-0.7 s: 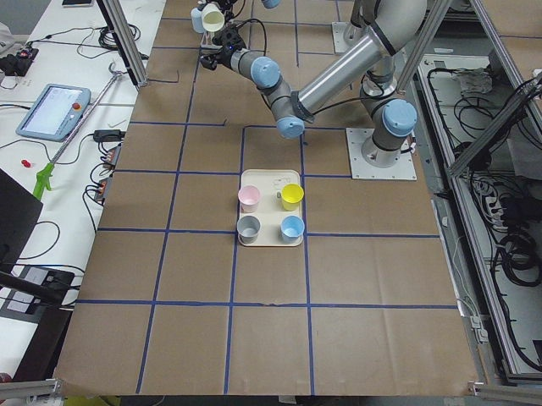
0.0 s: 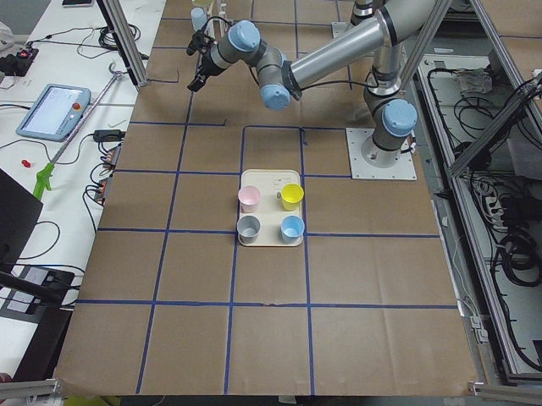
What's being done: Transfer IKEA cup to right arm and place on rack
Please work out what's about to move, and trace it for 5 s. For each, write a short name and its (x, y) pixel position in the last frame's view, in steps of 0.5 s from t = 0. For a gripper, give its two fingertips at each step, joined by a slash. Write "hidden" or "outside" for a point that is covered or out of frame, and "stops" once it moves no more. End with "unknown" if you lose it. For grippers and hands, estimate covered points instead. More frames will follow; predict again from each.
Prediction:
robot's left gripper: (192, 89)/(201, 71) (225, 85)/(229, 67) (253, 75)/(254, 58) (254, 74)/(255, 57) (254, 73)/(255, 56) (254, 73)/(255, 56) (253, 74)/(254, 57) (253, 74)/(253, 57) (254, 74)/(255, 57) stops

